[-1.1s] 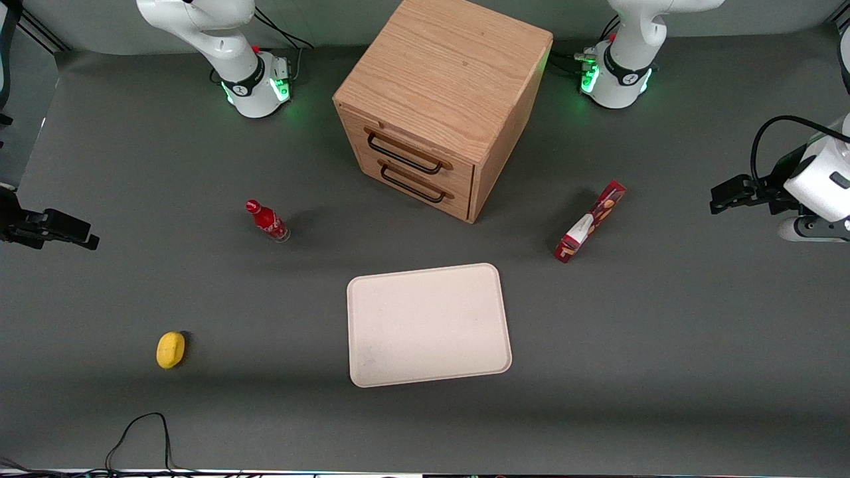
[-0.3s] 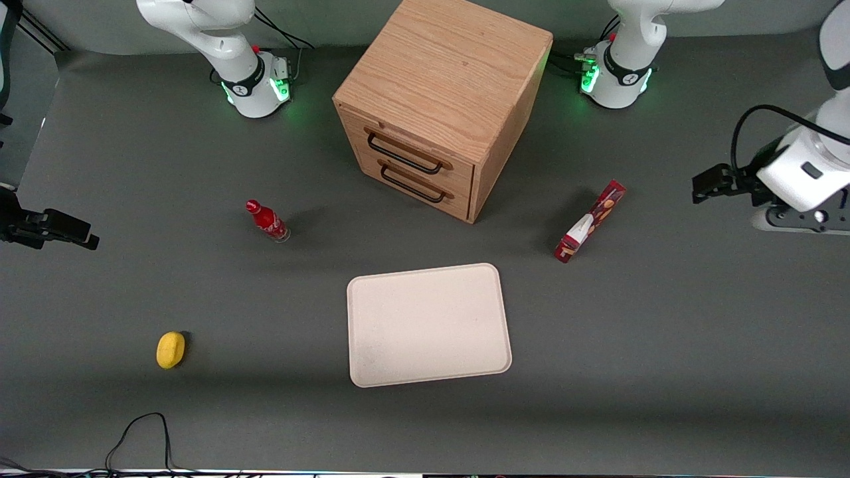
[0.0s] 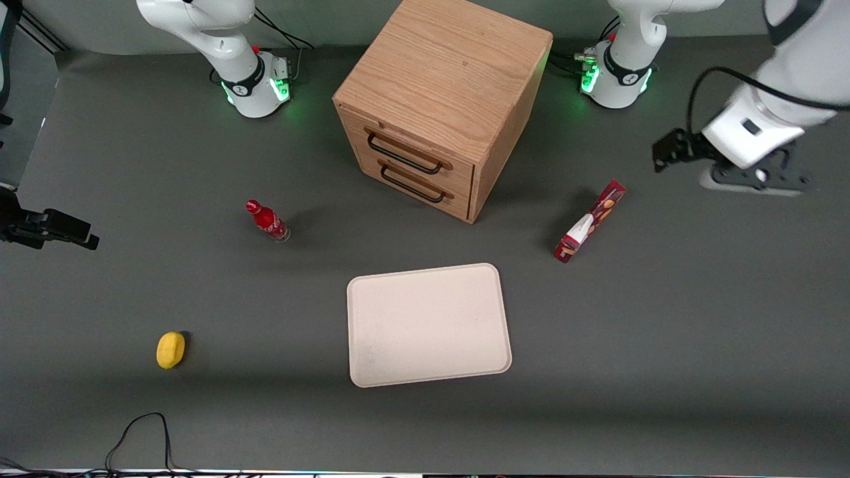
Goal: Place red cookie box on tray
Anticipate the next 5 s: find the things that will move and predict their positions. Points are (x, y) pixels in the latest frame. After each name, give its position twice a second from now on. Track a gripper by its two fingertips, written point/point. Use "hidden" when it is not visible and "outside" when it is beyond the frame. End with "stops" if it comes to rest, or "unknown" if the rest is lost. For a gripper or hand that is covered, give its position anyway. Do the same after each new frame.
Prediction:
red cookie box: (590, 222) (590, 222) (590, 222) (590, 222) (590, 222) (590, 222) (590, 222) (590, 221) (590, 220) (614, 200) (675, 151)
gripper: (658, 168)/(711, 173) (616, 125)/(665, 134) (620, 119)/(663, 144) (605, 157)/(643, 180) (590, 185)/(624, 206) (580, 200)/(612, 220) (575, 205)/(606, 225) (582, 211)/(597, 221) (590, 214)/(591, 215) (611, 195)/(613, 196) (674, 140)/(676, 141)

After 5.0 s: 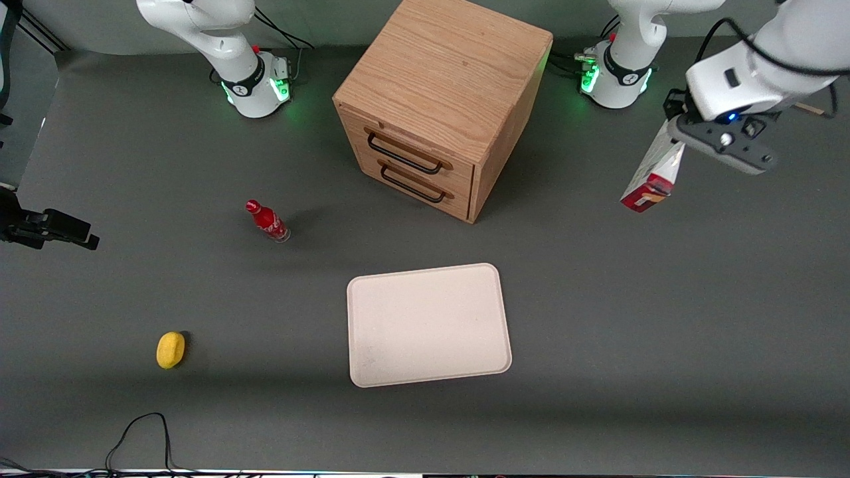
red cookie box: (675, 151) (659, 170) (572, 225) (514, 246) (497, 293) (491, 305) (488, 310) stops
gripper: (674, 140)/(676, 141) (666, 166)/(668, 166) (563, 224)/(565, 224) (510, 239)/(512, 239) (496, 291)/(497, 291) (488, 311)/(489, 310) (485, 313)/(487, 313) (477, 308)/(509, 304) (498, 249)/(549, 243) (612, 204)/(673, 198) (689, 205)/(746, 203)

